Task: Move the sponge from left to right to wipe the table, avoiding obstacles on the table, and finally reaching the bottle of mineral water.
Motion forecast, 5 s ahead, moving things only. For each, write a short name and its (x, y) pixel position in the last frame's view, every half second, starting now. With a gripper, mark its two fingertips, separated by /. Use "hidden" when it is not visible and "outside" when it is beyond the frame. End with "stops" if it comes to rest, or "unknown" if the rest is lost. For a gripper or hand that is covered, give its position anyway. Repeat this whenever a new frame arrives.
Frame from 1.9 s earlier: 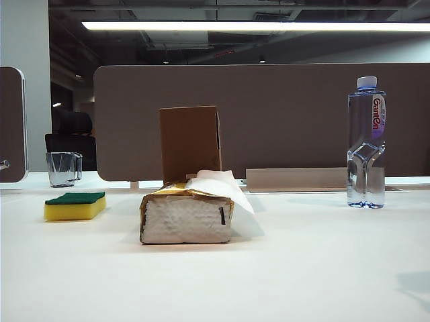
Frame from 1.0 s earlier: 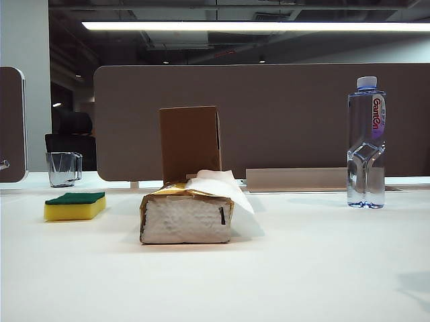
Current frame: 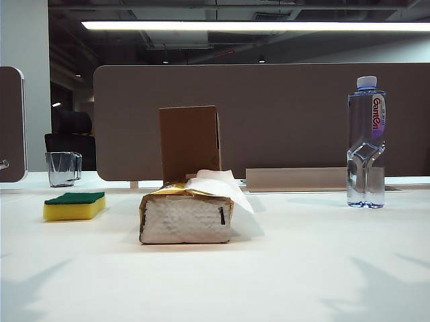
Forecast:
robot's left gripper: outside outside outside (29, 137)/(70, 105) (40, 163)/(80, 139) (45, 188)/(84, 166) (48, 199)/(87, 178) (58, 207)/(96, 187) (60, 212)/(98, 194) (63, 213)/(94, 198) (73, 208)/(82, 204)
robot's right gripper: outside outside outside outside outside outside outside/(392, 1) outside/(386, 10) outside/(375, 6) stops

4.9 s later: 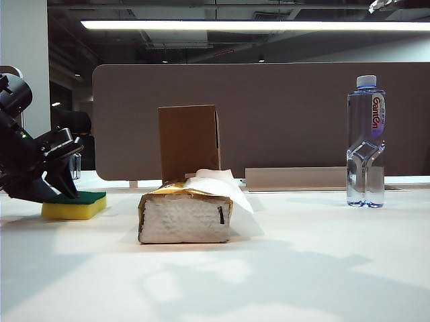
yellow and green sponge: (74, 206) (73, 206) (70, 207) (66, 208) (61, 210) (59, 213) (66, 215) (60, 220) (46, 227) (29, 238) (15, 247)
robot's left gripper: (71, 209)/(85, 203) (75, 206)/(77, 206) (72, 212)/(73, 211) (69, 215)/(70, 214) (61, 217)/(63, 216) (62, 218)/(64, 217) (71, 221)/(73, 220) (63, 226)/(65, 226) (43, 235)/(45, 234) (24, 239)/(26, 238) (7, 254)/(10, 253)
robot's right gripper: outside/(375, 5) outside/(375, 5) outside/(375, 5) outside/(375, 5) outside/(375, 5) outside outside outside outside outside outside

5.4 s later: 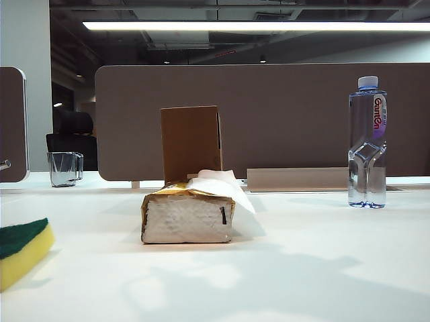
yellow and green sponge: (3, 256) (29, 261) (69, 263) (117, 264) (156, 263) (176, 263) (177, 263) (172, 263) (170, 264) (175, 264) (175, 264)
robot's left gripper: outside (7, 271)/(10, 270) (63, 269)/(66, 268) (132, 272)/(134, 270) (166, 265)/(168, 263) (172, 273)/(189, 261) (163, 261)/(182, 247) (158, 263)/(184, 245) (153, 260)/(189, 233) (149, 238)/(190, 204) (147, 139)/(183, 99)

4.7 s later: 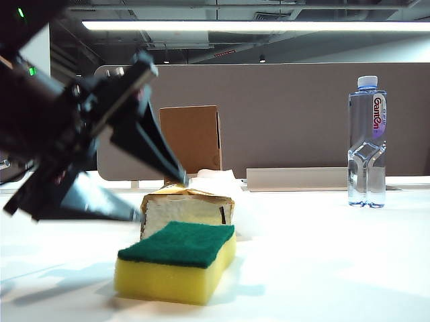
yellow and green sponge: (175, 264) (175, 264) (175, 264) (175, 264) (175, 264) (175, 264) (175, 264) (174, 264) (168, 264) (165, 264) (169, 263)
robot's left gripper: (146, 231)/(190, 194) (130, 94)/(166, 56) (95, 70)/(139, 25) (79, 47)/outside (56, 23)/outside (34, 9)/outside outside outside outside outside outside
robot's right gripper: outside outside outside/(366, 26) (296, 34)/(336, 117) (252, 112)/(306, 184) (199, 176)/(258, 240) (187, 193)/(244, 252) (172, 224)/(234, 278) (160, 225)/(218, 275) (166, 250)/(214, 285) (189, 267)/(215, 284)

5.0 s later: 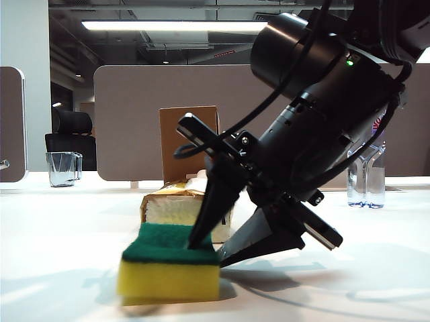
yellow and green sponge: (169, 263) (183, 256) (187, 256) (215, 255) (266, 252) (315, 253) (372, 252) (425, 247) (429, 245) (429, 242) (428, 238)
robot's right gripper: (189, 268)/(215, 284) (207, 279)/(209, 281) (211, 282)/(214, 283) (234, 282)/(236, 283) (284, 273)/(286, 274) (328, 278)/(331, 279) (387, 278)/(389, 278) outside outside outside outside

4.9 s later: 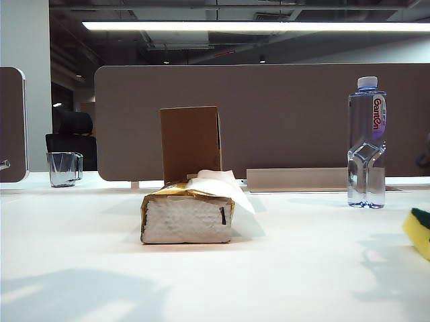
yellow and green sponge: (429, 240) (419, 223) (420, 215) (411, 209) (405, 207) (405, 207) (400, 208) (398, 202) (404, 206) stops
robot's right gripper: outside outside outside (421, 222)/(422, 223) (415, 218)/(416, 218) (410, 219)/(419, 220) (402, 208)/(423, 211) (399, 201)/(425, 206) (392, 188)/(424, 194) (396, 139)/(423, 144) (409, 81)/(411, 82)

